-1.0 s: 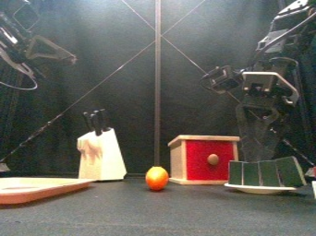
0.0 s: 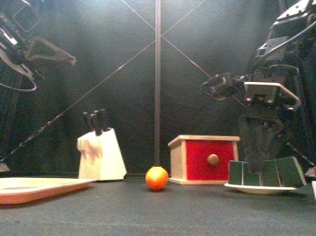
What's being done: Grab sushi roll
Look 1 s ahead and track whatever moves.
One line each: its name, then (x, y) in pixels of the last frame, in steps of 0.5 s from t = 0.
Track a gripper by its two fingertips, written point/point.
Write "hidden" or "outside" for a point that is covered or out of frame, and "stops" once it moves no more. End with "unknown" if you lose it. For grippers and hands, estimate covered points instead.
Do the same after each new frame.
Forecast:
dark green sushi roll: (267, 173) (269, 173) (263, 164)
right gripper: (256, 172)/(252, 173) (258, 176)/(256, 175) (253, 162)/(251, 162)

